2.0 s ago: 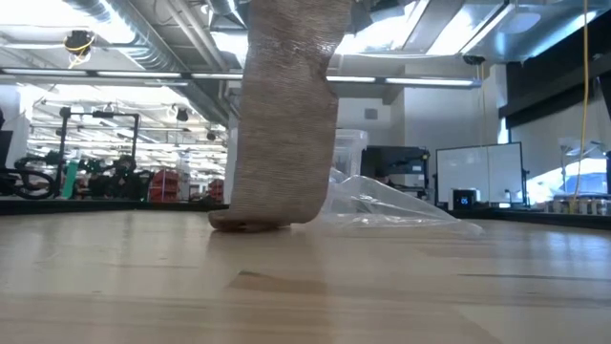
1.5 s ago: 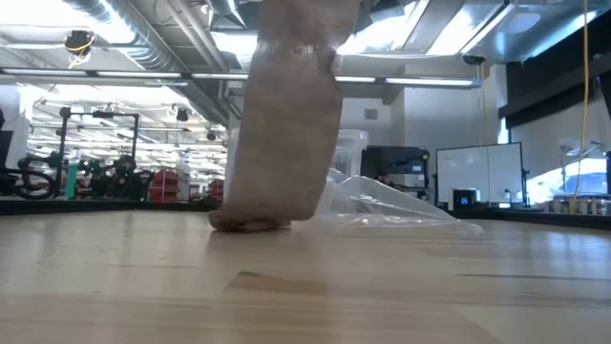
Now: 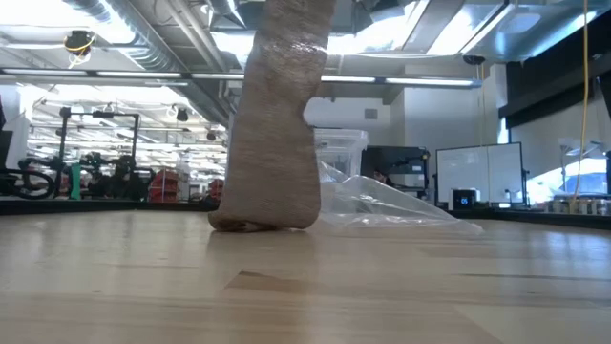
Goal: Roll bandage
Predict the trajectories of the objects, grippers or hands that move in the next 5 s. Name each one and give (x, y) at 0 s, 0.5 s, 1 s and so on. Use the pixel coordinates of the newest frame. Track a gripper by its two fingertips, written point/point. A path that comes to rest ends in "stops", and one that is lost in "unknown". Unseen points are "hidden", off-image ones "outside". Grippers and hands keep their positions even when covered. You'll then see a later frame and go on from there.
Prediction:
tan elastic bandage: (277, 115) (281, 115) (284, 115) (290, 115) (283, 117) (281, 117) (283, 117) (282, 117) (282, 117) (284, 117) (288, 116)
robot's right gripper: outside outside outside (397, 9)/(392, 15) (372, 52)/(366, 63) outside/(359, 24) outside/(358, 15) outside/(356, 16) outside outside outside

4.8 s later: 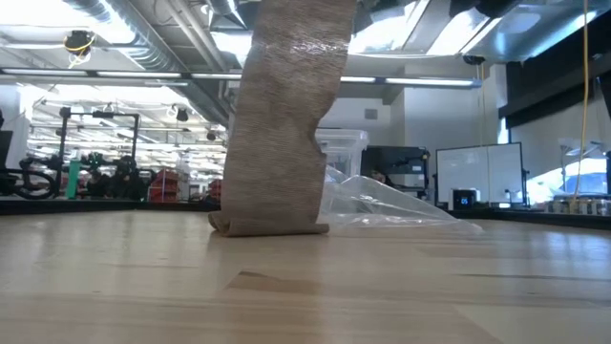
tan elastic bandage: (284, 117) (293, 114) (285, 110) (282, 110) (326, 129) (345, 141) (321, 169) (307, 177) (303, 181) stops
robot's left gripper: outside outside outside outside outside (218, 10)/(219, 9) (191, 100)/(194, 100) (205, 145)/(207, 140) (189, 197)/(189, 200) (211, 217)/(208, 224) (216, 203)/(211, 212)
robot's right gripper: outside outside outside outside outside outside (258, 61)/(259, 61) (252, 71)/(252, 71) (237, 105)/(237, 105) (249, 104)/(249, 104) (250, 106)/(250, 107)

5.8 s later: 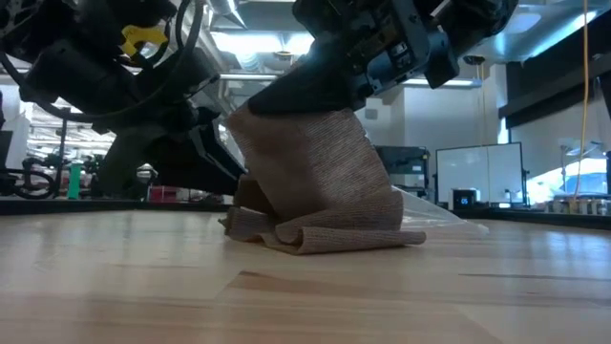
tan elastic bandage: (313, 185) (320, 165) (327, 145) (330, 143) (329, 153) (329, 163) (326, 168) (323, 168) stops
robot's left gripper: (248, 187)/(243, 196) (265, 174)/(265, 174) (246, 87)/(246, 87) (246, 34)/(246, 34) (254, 19)/(254, 19) (261, 51)/(261, 51) (274, 18)/(274, 18) outside outside outside outside
robot's right gripper: (250, 104)/(250, 105) (248, 113)/(248, 113) outside outside/(396, 5) (398, 81)/(383, 96) (388, 98)/(381, 113) (376, 102)/(366, 119) (331, 98)/(323, 106) (339, 127)/(322, 141) (319, 121)/(303, 138) (298, 69)/(282, 91)

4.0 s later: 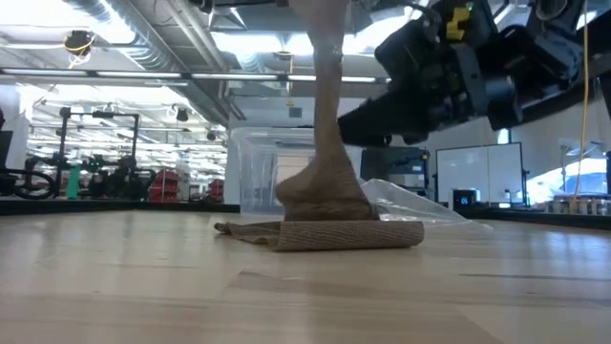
tan elastic bandage: (325, 167) (323, 166) (322, 164) (329, 168) (329, 164) (325, 161) (309, 137) (315, 146) (312, 151) (309, 156) (327, 147)
robot's right gripper: (338, 124)/(322, 138) (322, 126)/(306, 143) (295, 76)/(280, 96) (340, 49)/(332, 59) (341, 24)/(319, 45) (319, 30)/(303, 44) (368, 6)/(328, 31) (335, 41)/(304, 58) (306, 18)/(304, 19) outside outside

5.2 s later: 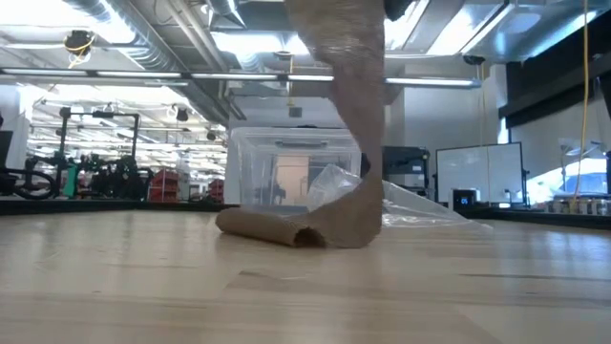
tan elastic bandage: (339, 131) (340, 132) (297, 140) (292, 136) (286, 132) (300, 134) (304, 137) (343, 132) (360, 92) (370, 53) (375, 21)
robot's left gripper: outside outside outside outside outside outside outside outside (275, 7)/(275, 7) (307, 70)/(307, 70) (325, 39)/(325, 39)
robot's right gripper: outside outside (417, 46)/(397, 66) outside/(368, 10) (366, 53)/(355, 64) (337, 129)/(321, 144) (302, 123)/(291, 134) outside outside outside outside

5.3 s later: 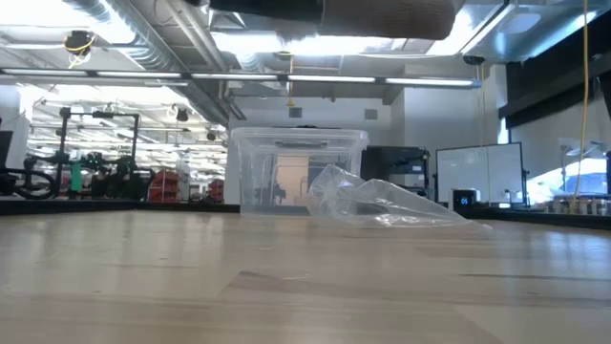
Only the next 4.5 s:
tan elastic bandage: (374, 10) (348, 33) (334, 98) (321, 162) (295, 202) (282, 198) stops
robot's left gripper: (321, 17)/(321, 17) (326, 5)/(326, 5) outside outside outside outside outside outside outside outside
robot's right gripper: (305, 8)/(307, 15) (339, 39)/(339, 59) (389, 18)/(384, 51) outside outside/(419, 24) outside outside outside outside outside

